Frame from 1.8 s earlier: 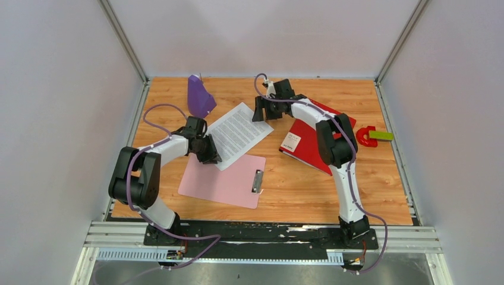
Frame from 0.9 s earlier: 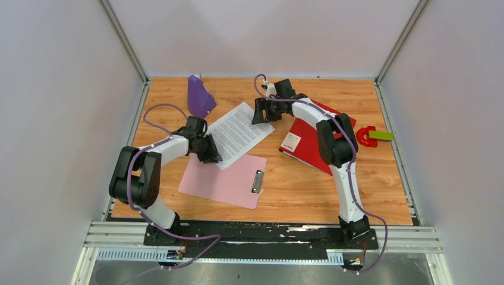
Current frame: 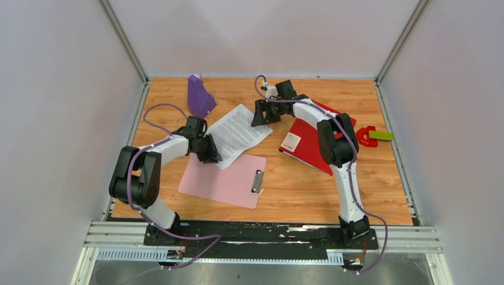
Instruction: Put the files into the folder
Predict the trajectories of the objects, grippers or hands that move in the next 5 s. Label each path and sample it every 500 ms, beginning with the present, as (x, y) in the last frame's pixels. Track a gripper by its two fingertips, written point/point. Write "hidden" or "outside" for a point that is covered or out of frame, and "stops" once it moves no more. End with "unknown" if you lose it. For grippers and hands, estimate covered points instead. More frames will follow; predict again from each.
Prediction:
printed white paper sheet: (232, 135) (230, 136) (226, 139) (222, 145) (224, 148) (224, 148) (224, 148) (218, 148) (212, 151) (208, 155) (209, 156)
robot's left gripper: (217, 161)/(221, 159) (217, 161)/(221, 159) (218, 160)/(221, 158) (205, 149)/(211, 147) (211, 152)/(217, 150) (210, 158)/(215, 156) (209, 160)/(214, 158) (204, 161)/(209, 159) (198, 167)/(203, 166) (196, 145)/(208, 142) (204, 153)/(216, 150)
robot's right gripper: (253, 126)/(263, 124) (252, 128)/(262, 126) (245, 137)/(251, 139) (247, 149)/(254, 151) (247, 161)/(255, 161) (246, 175)/(258, 177) (251, 185)/(263, 186) (256, 175)/(263, 175) (258, 165)/(264, 165) stops

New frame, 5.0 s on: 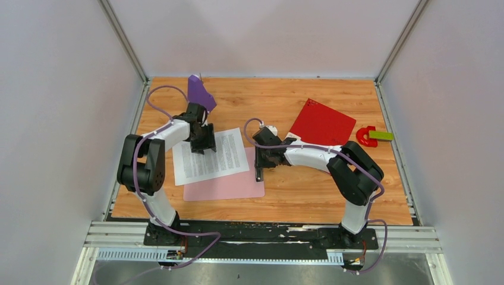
printed white paper sheet: (209, 156) (213, 166) (216, 168) (216, 169) (216, 169) (216, 170) (218, 172) stops
robot's left gripper: (205, 153)/(216, 151) (209, 162)/(219, 162) (211, 165)/(222, 165) (212, 165)/(222, 165) (212, 165)/(222, 165) (213, 166)/(223, 166) (215, 169)/(224, 169) stops

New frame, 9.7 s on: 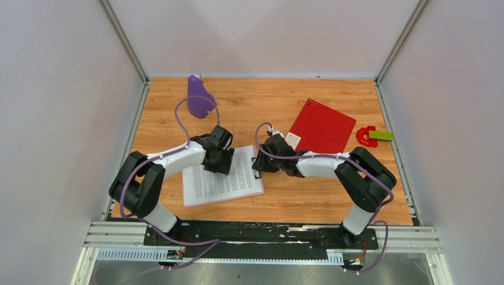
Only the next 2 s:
robot's left gripper: (217, 171)/(228, 174) (217, 172)/(229, 174) (223, 160)/(236, 162) (208, 133)/(229, 137) (183, 142)/(206, 144)
robot's right gripper: (255, 168)/(260, 168) (254, 167)/(260, 168) (256, 171)/(272, 171) (270, 146)/(294, 144) (281, 154)/(305, 152)

